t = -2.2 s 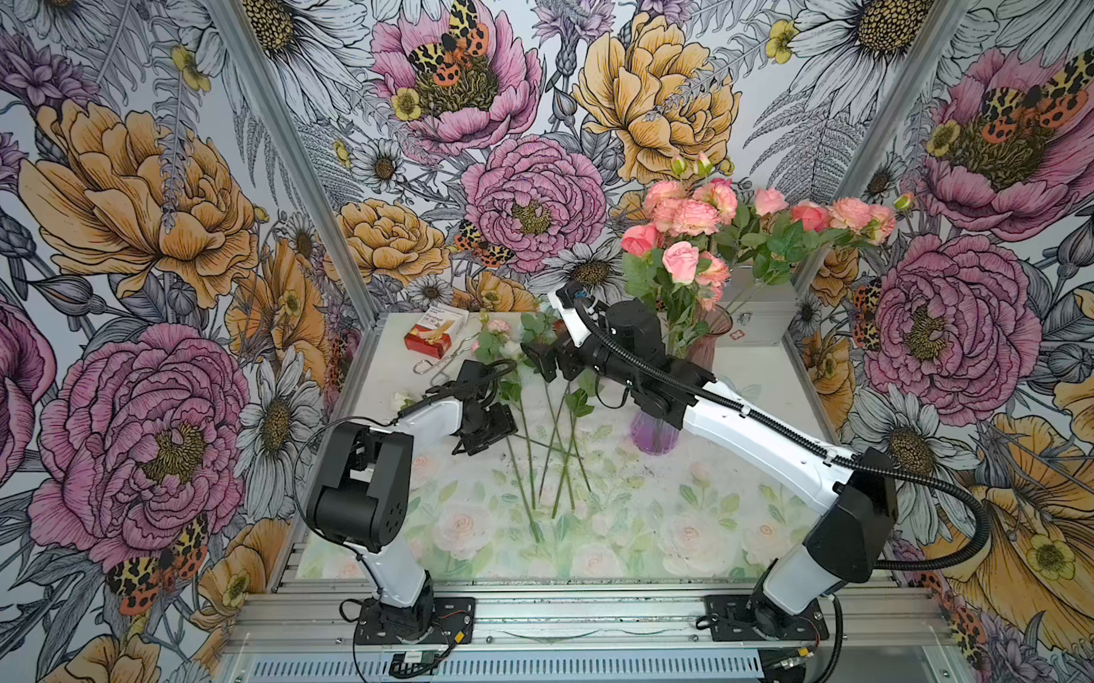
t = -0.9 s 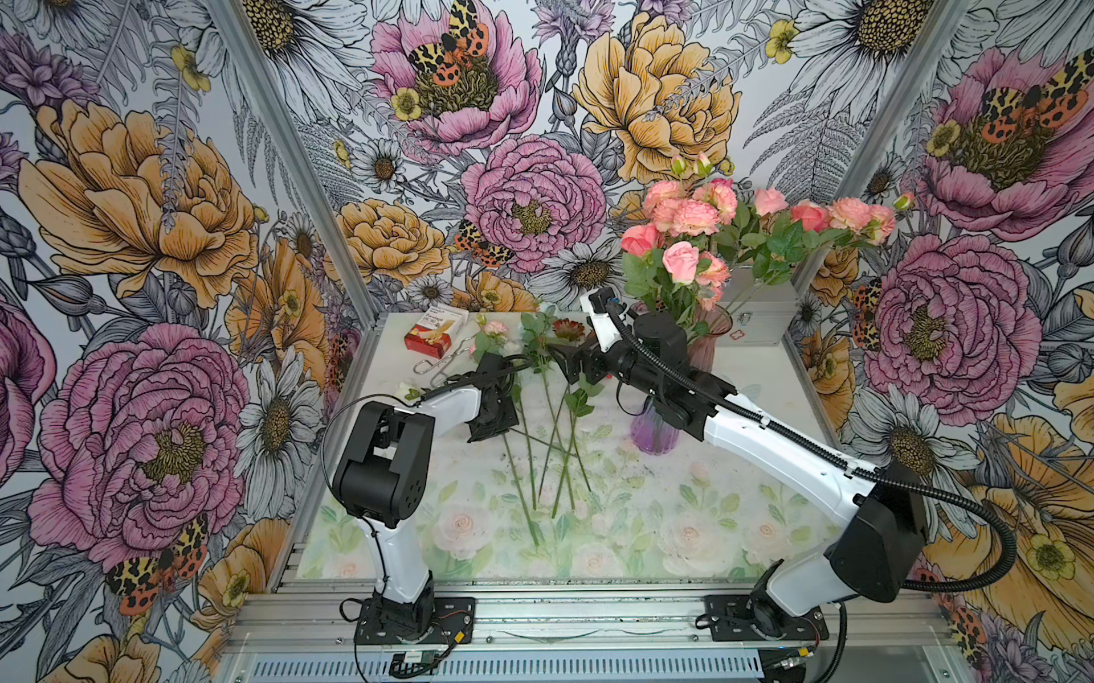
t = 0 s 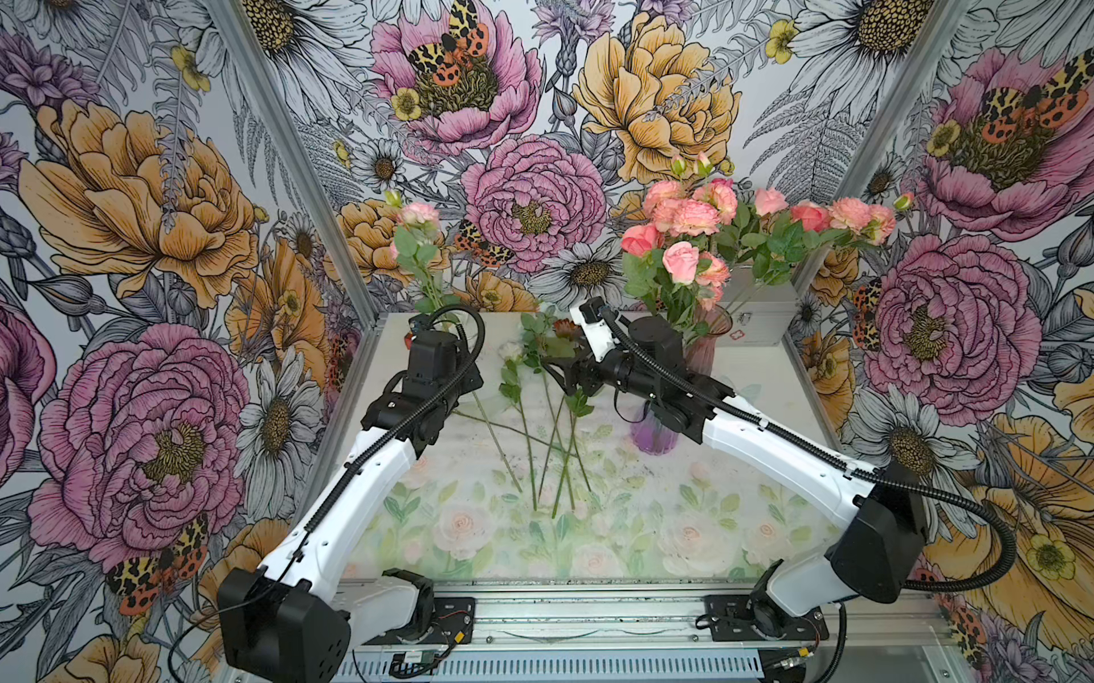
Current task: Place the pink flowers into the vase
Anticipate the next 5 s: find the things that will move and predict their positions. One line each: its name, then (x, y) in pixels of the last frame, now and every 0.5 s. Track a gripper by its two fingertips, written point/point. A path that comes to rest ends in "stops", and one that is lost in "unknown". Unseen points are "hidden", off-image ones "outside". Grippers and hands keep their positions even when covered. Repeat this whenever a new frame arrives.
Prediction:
pale pink flower with long leafy stem: (448, 331) (439, 312) (438, 309) (436, 305) (436, 304) (436, 304) (451, 289) (480, 265) (624, 179) (832, 123) (788, 130)
robot's left gripper: (462, 364)/(463, 363) (460, 352)/(462, 351) (466, 351)/(468, 350) (470, 351)/(471, 350) (473, 354)/(474, 353) (474, 353)/(475, 352) (447, 359)/(479, 339) (436, 364)/(471, 341) (444, 371)/(479, 348) (455, 379)/(490, 357) (501, 369)/(539, 361)
robot's right gripper: (541, 362)/(571, 337) (515, 396)/(532, 374) (495, 393)/(506, 378) (487, 391)/(496, 379) (482, 385)/(489, 377) (484, 383)/(486, 381) (496, 369)/(497, 368) (524, 348)/(525, 347) (649, 261)/(651, 259) (793, 200)/(796, 200) (755, 215)/(757, 215)

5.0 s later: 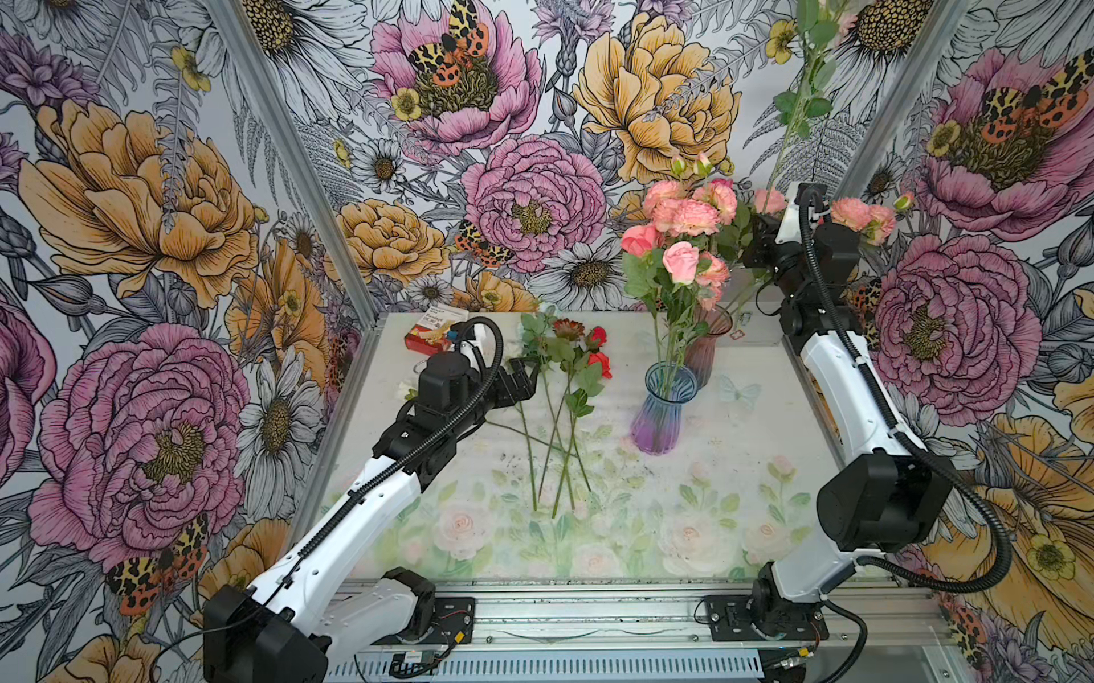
pale pink flower with long leafy stem: (788, 130) (764, 137) (749, 176) (745, 208) (735, 222) (720, 237) (709, 247) stops
robot's left gripper: (501, 369)/(539, 361) (524, 367)/(563, 364) (532, 365)/(570, 362) (536, 366)/(574, 364) (536, 365)/(574, 363) (538, 367)/(577, 366) (535, 365)/(574, 364) (505, 367)/(543, 357) (486, 386)/(524, 370) (420, 359)/(467, 344) (375, 405)/(421, 385)
robot's right gripper: (755, 215)/(757, 215) (734, 214)/(736, 213) (717, 252)/(719, 252) (711, 281)/(713, 281) (707, 294)/(709, 294) (703, 295)/(715, 295) (704, 290)/(726, 290) (708, 279)/(746, 280) (736, 267)/(786, 271) (801, 299)/(858, 322) (803, 390)/(853, 419)

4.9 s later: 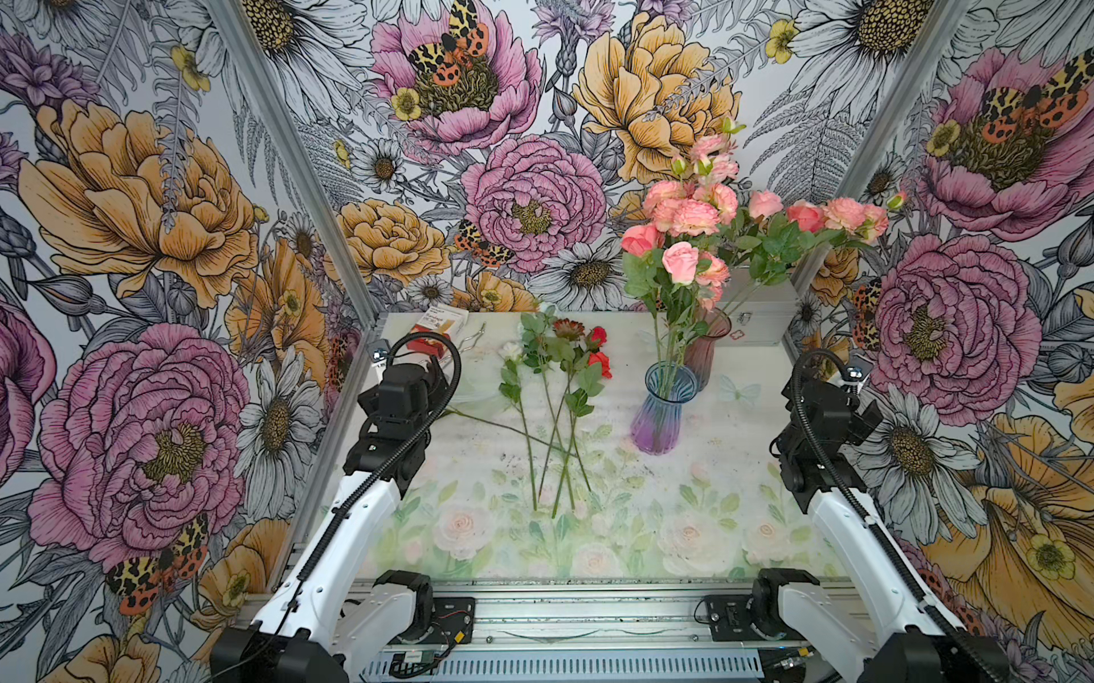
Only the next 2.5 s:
robot's left gripper: (380, 386)/(429, 366) (368, 413)/(411, 392) (382, 407)/(425, 390) (407, 406)/(450, 399) stops
robot's right gripper: (817, 371)/(869, 402) (770, 400)/(818, 421) (724, 404)/(770, 412) (720, 393)/(765, 401) stops

